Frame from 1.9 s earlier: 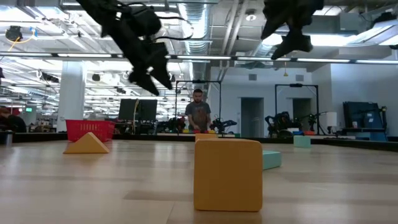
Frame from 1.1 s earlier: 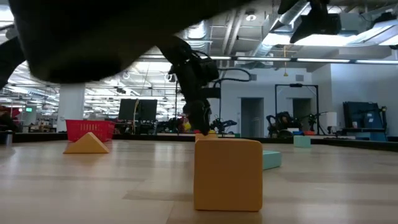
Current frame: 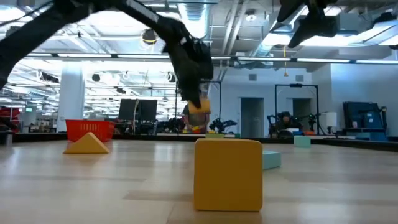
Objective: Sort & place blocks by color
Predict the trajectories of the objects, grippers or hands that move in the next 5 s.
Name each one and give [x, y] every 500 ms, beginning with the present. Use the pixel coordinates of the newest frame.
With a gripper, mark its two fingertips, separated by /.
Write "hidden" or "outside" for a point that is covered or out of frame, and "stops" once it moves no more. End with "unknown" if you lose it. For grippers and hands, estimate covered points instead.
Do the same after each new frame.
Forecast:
orange rectangular block: [199, 106] [145, 62] hidden hidden hidden hidden hidden hidden hidden hidden hidden
robot's left gripper: [198, 111]/[198, 109] [148, 70]/[148, 65] outside outside outside [29, 82]/outside [106, 125]/[97, 123] [98, 152]/[92, 157] [72, 83]/[65, 75] outside outside
robot's right gripper: [278, 23]/[290, 48] [261, 26]/[271, 47] [246, 36]/[254, 48] [233, 28]/[241, 44] [240, 23]/[244, 44] [250, 21]/[252, 44] [254, 19]/[257, 44] [258, 24]/[260, 47] [252, 26]/[254, 48] [232, 42]/[237, 61] [229, 39]/[234, 59]

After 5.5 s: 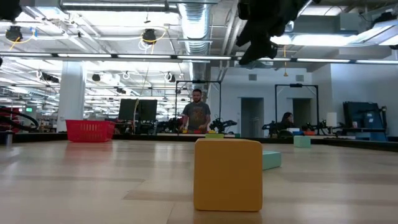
teal cube block: [302, 141] [302, 141] [302, 141] [302, 141] [302, 141] [301, 141] [287, 119] [271, 51] hidden hidden hidden
robot's left gripper: outside [77, 80]/[32, 40] [183, 102]/[195, 84] [177, 85]/[189, 72] [143, 95]/[143, 83] [130, 97]/[128, 80] [144, 69]/[144, 44] [168, 43]/[174, 16] [168, 51]/[176, 36] [176, 75]/[183, 67] [180, 79]/[187, 69]
robot's right gripper: [238, 44]/[241, 63] [274, 58]/[273, 74] [311, 77]/[312, 79] [299, 108]/[310, 107] [295, 131]/[311, 132] [295, 146]/[308, 145] [279, 121]/[285, 123] [263, 45]/[266, 56] outside outside outside

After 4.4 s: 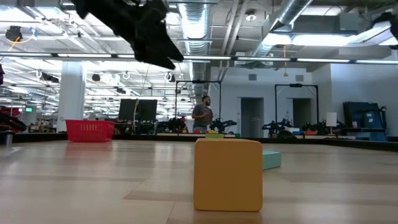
green arch block: [215, 138] [215, 138] [215, 138] [215, 138] [215, 138] [215, 138] [215, 138] [215, 138] [216, 138] [218, 128] [201, 57]
robot's left gripper: [174, 68]/[182, 60] [181, 79]/[187, 69] [179, 80]/[186, 70] [174, 88]/[185, 70] [155, 99]/[167, 78] [131, 95]/[140, 78] [123, 93]/[140, 73] [121, 89]/[146, 66] [123, 88]/[148, 67] [123, 88]/[147, 67] [128, 47]/[148, 22]
robot's right gripper: outside outside outside [309, 50]/[312, 68] [299, 79]/[266, 90] [242, 93]/[229, 96] [212, 112]/[216, 112] [217, 135]/[221, 132] [222, 137]/[223, 137] [227, 125]/[228, 127] [211, 54]/[210, 60]

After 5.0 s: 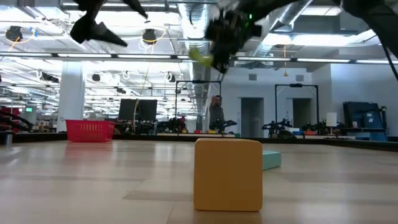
green arch block: [201, 57] [183, 24] [177, 17] [178, 17] [178, 20] [163, 49] [109, 90] [79, 113] [78, 124] stops
robot's left gripper: [128, 47]/[148, 22] [144, 42]/[157, 6] [168, 37]/outside [176, 31]/outside [176, 27]/[180, 11] [173, 36]/[175, 28] [103, 87]/[109, 87] [80, 109]/[92, 113] [82, 94]/[102, 98] [138, 69]/[143, 58] [139, 79]/[144, 66]
robot's right gripper: [211, 54]/[210, 60] [196, 21]/[193, 30] [191, 12]/[188, 22] [193, 13]/[190, 23] [193, 14]/[190, 24] [194, 13]/[188, 35] [196, 30]/[196, 55] [194, 23]/[193, 50] [243, 27]/[233, 61] [265, 68]/[239, 91] [271, 167]/[232, 156]

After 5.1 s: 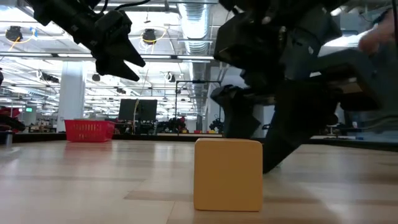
flat teal block: [264, 159] [276, 157] hidden hidden hidden hidden hidden hidden hidden hidden hidden
orange cube block: [228, 175] [228, 175] [228, 175] [228, 175] [228, 175] [228, 175] [227, 174] [226, 173] [207, 160] [149, 123] hidden
robot's left gripper: [139, 80]/[144, 67] [139, 79]/[147, 66] [139, 76]/[150, 64] [141, 74]/[153, 59] [145, 74]/[153, 55] [169, 55]/[153, 16] [251, 77]/[269, 18] [232, 166]/[245, 186] [242, 171]/[248, 187] [143, 100]/[138, 99] outside
robot's right gripper: [269, 174]/[231, 164] [287, 100]/[277, 106] outside outside outside outside/[389, 52] outside outside outside outside/[384, 63] [363, 57]/[338, 66]

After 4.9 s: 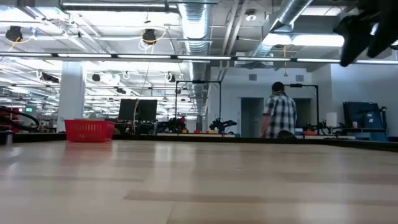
robot's left gripper: outside outside outside [126, 33]/[130, 18] [122, 25]/[123, 22] [105, 38]/[105, 38] [107, 51]/[107, 51] [107, 55]/[107, 55] stops
robot's right gripper: [371, 57]/[345, 66] [348, 62]/[329, 69] [329, 58]/[315, 68] outside outside [291, 24]/[291, 24] [292, 58]/[292, 58] [300, 81]/[300, 81] [304, 93]/[303, 94] stops

